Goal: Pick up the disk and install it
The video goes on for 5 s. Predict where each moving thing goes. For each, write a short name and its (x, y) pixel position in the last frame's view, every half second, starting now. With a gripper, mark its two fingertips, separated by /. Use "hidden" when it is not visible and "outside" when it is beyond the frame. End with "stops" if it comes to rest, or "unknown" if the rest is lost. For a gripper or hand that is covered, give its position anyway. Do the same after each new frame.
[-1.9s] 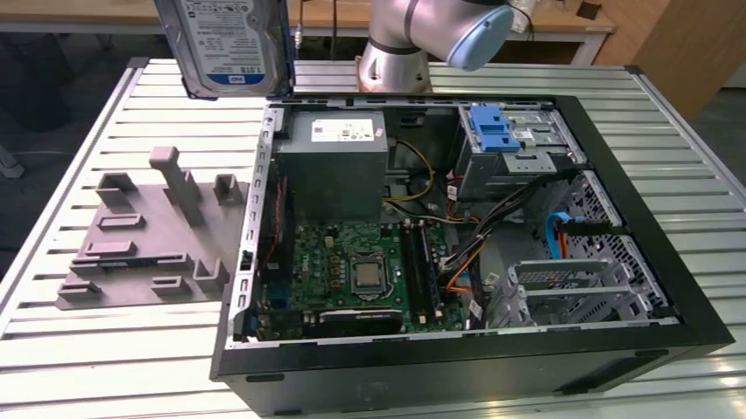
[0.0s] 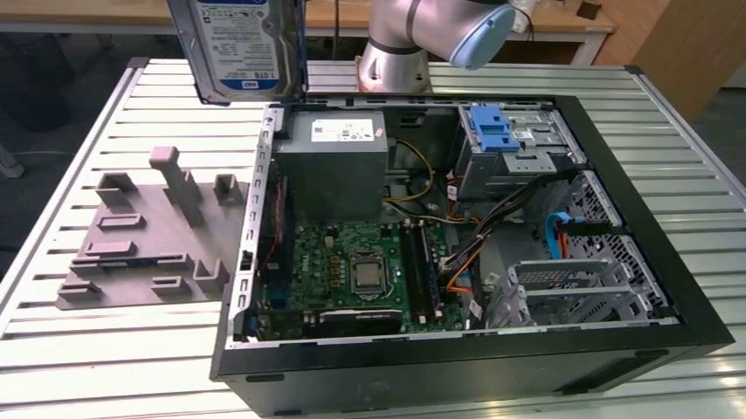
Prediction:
hard disk in blue caddy: (240, 33) (252, 37) (268, 40) (286, 43) (297, 47) (303, 55) (312, 62) (332, 66) (351, 70) (373, 73) (375, 78)
gripper: outside outside outside/(225, 1) outside/(248, 4) outside/(261, 8) (266, 1)/(263, 18) (271, 10)/(268, 28) (292, 14)/(290, 31) (315, 17)/(314, 35) (335, 20)/(335, 39) (339, 29)/(339, 48)

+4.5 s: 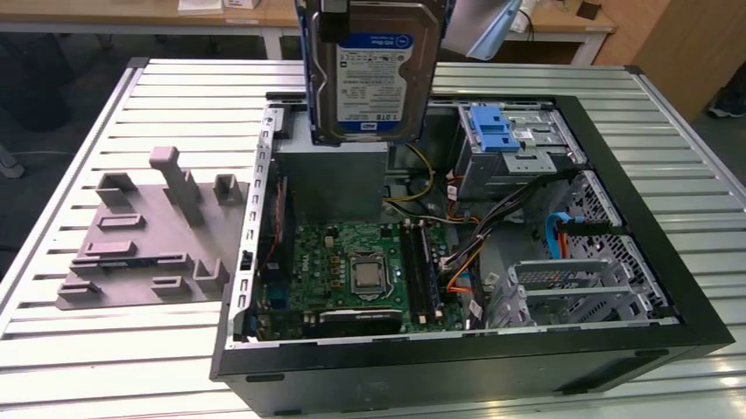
hard disk in blue caddy: (373, 73) (375, 78) (377, 80) (377, 80) (377, 80) (380, 89) (385, 99) (389, 109) (404, 114) (410, 123) (414, 135)
gripper: (335, 20)/(335, 39) (339, 29)/(339, 48) (339, 30)/(340, 49) (339, 30)/(341, 49) (339, 30)/(340, 49) (340, 38)/(341, 57) (340, 51)/(341, 72) (345, 60)/(346, 83) (363, 64)/(366, 86) (368, 73)/(371, 96) (371, 88)/(374, 112)

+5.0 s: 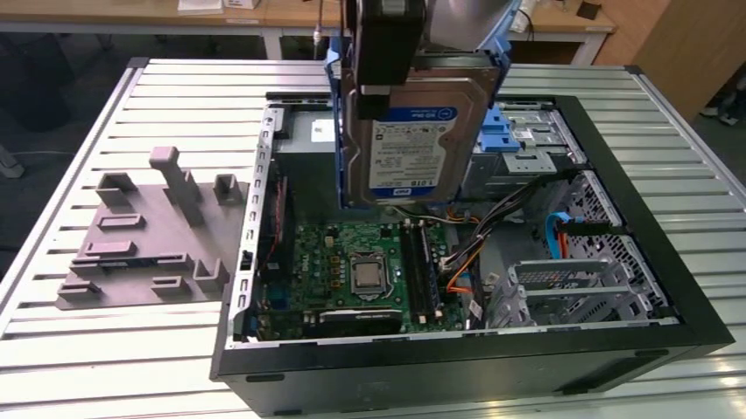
hard disk in blue caddy: (414, 135) (425, 141) (442, 144) (447, 153) (451, 164) (454, 169) (456, 173) (459, 179) (465, 183) (474, 185) (482, 188)
gripper: (371, 88)/(374, 112) (380, 95)/(384, 120) (400, 98)/(405, 122) (404, 108)/(409, 133) (406, 118)/(412, 145) (408, 125)/(413, 152) (410, 129)/(415, 156) (413, 133)/(418, 160) (416, 140)/(421, 168) (423, 143)/(429, 171) (436, 144)/(442, 172)

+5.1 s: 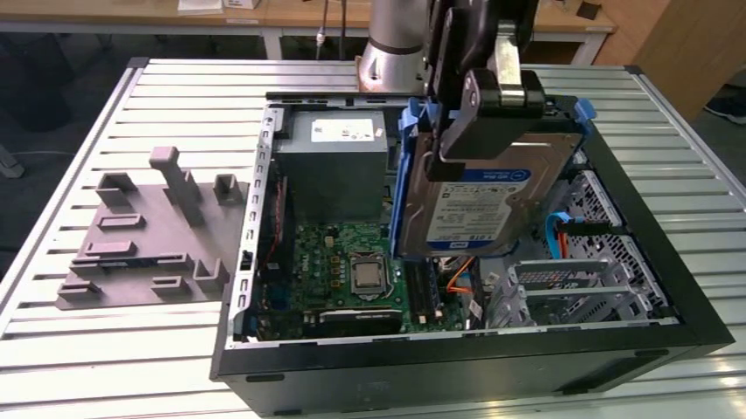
hard disk in blue caddy: (484, 189) (488, 195) (495, 201) (511, 203) (522, 205) (530, 208) (538, 210) (547, 213) (558, 215) (573, 216) (582, 216)
gripper: (437, 145)/(443, 173) (441, 153)/(447, 181) (447, 158)/(453, 187) (465, 160)/(472, 189) (476, 161)/(484, 190) (476, 161)/(484, 190) (479, 169)/(487, 198) (498, 171)/(508, 201) (519, 174)/(531, 203) (543, 176)/(555, 205) (546, 176)/(558, 205)

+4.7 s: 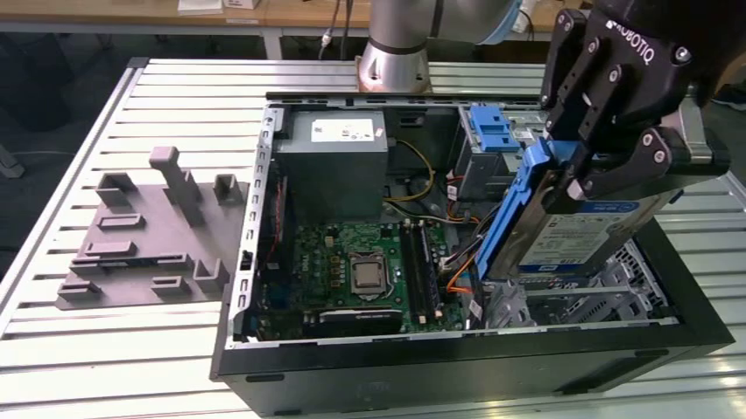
hard disk in blue caddy: (579, 216) (584, 216) (594, 217) (606, 218) (617, 219) (622, 219) (624, 220) (625, 220) (622, 221) stops
gripper: (546, 176)/(558, 205) (548, 176)/(561, 205) (560, 177)/(573, 206) (572, 179)/(586, 208) (586, 180)/(601, 209) (594, 181)/(609, 209) (593, 182)/(608, 209) (594, 182)/(609, 210) (592, 184)/(606, 211) stops

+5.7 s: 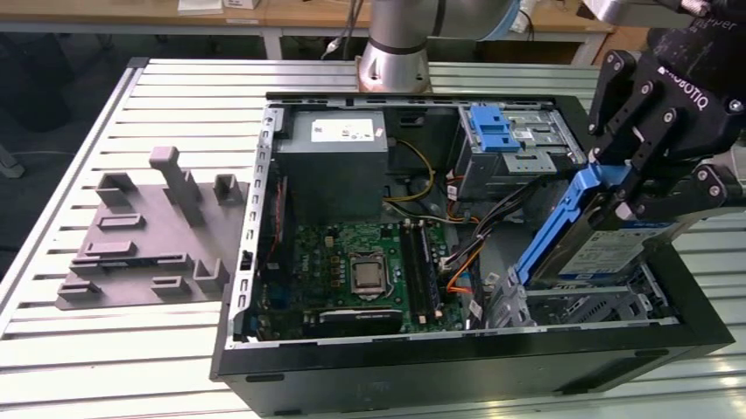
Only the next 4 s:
gripper: (589, 194)/(603, 222) (586, 199)/(600, 226) (584, 201)/(598, 228) (584, 202)/(597, 229) (583, 203)/(596, 230) (582, 204)/(595, 231) stops

